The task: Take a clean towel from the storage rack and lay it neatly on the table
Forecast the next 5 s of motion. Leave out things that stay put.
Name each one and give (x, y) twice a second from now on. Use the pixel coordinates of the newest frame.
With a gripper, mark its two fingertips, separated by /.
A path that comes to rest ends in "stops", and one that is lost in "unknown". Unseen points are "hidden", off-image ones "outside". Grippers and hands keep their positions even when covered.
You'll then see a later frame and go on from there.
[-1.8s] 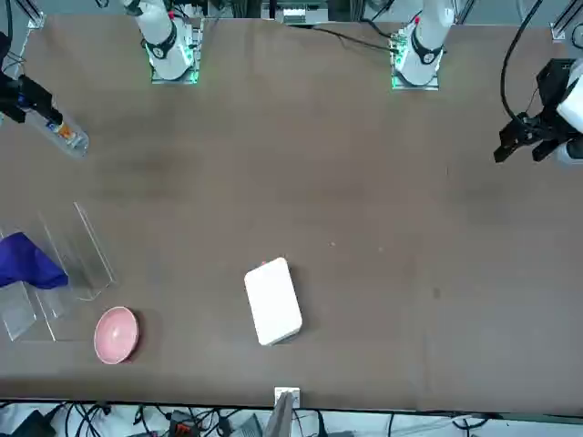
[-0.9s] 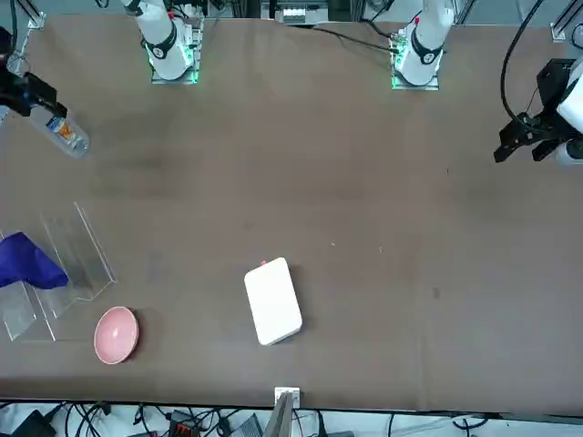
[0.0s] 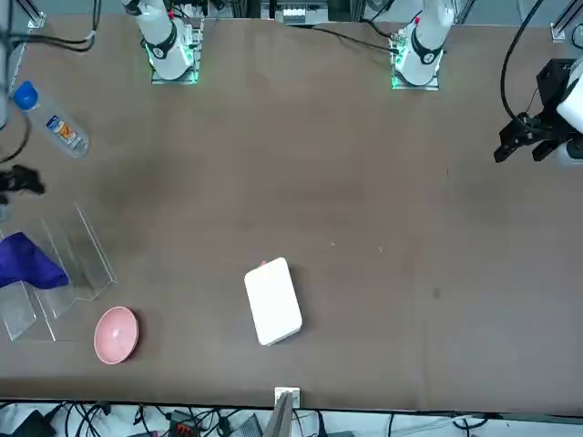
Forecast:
purple towel: (24, 262) (24, 262) (24, 262) (24, 262) (24, 262) (24, 263) (28, 268) (33, 267) (73, 236) (137, 217) (169, 198)
left gripper: (43, 190)/(7, 201) outside outside outside outside outside outside (9, 246)/(6, 250) (48, 225)/(46, 229) (118, 199)/(115, 204) (152, 179)/(150, 183)

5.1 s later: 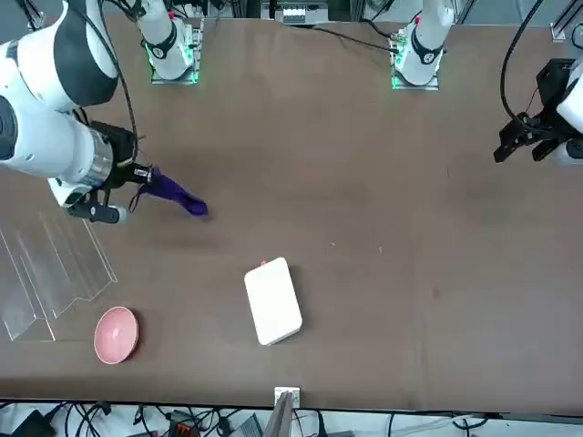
purple towel: (175, 193) (187, 197) (207, 200) (199, 216) (186, 225) (175, 230) (169, 233) stops
left gripper: (158, 174)/(156, 178) (171, 180)/(169, 184) (191, 185)/(188, 190) (176, 204)/(173, 209) (159, 220)/(156, 225) (145, 234)/(143, 238) (138, 240)/(135, 244) (136, 240)/(134, 243) (137, 240)/(134, 244) (138, 243)/(135, 247) (138, 245)/(135, 249)

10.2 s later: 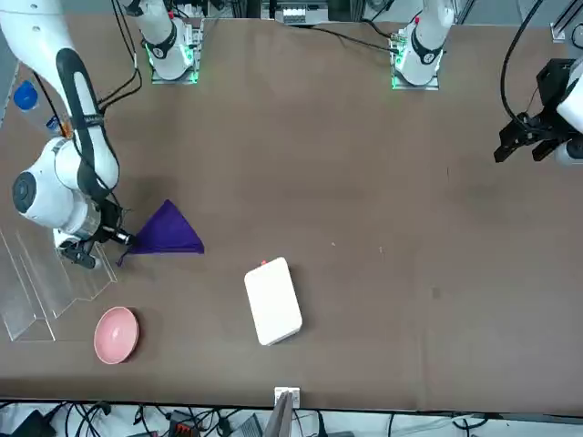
purple towel: (169, 234) (168, 233) (172, 228) (177, 223) stops
left gripper: (139, 241)/(137, 245) (159, 207)/(159, 211) (186, 183)/(185, 188) (195, 176)/(194, 180) (197, 175)/(196, 180) (196, 188)/(194, 195) (195, 211)/(192, 220) (208, 227)/(201, 232) (211, 232)/(202, 236) (210, 234)/(201, 238) (210, 237)/(201, 240)

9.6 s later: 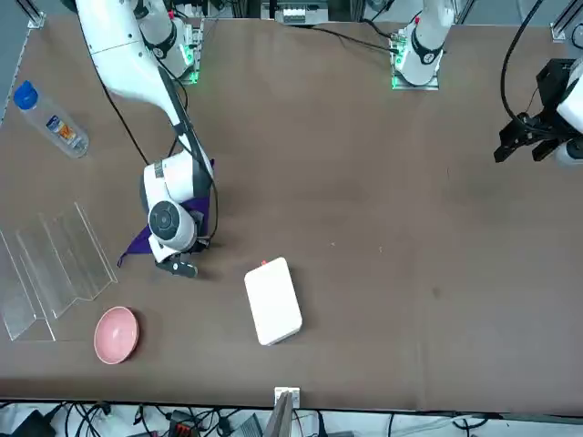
purple towel: (179, 220) (179, 220) (179, 220) (179, 220) (179, 220) (178, 220) (177, 218) (176, 215) (171, 208) stops
left gripper: (207, 246)/(203, 249) (207, 246)/(203, 249) (207, 247)/(203, 249) (206, 247)/(203, 249) (205, 245)/(202, 248) (198, 234)/(195, 237) (182, 217)/(179, 219) (175, 202)/(172, 205) (164, 182)/(161, 184) (160, 175)/(157, 178) (157, 176)/(155, 179)

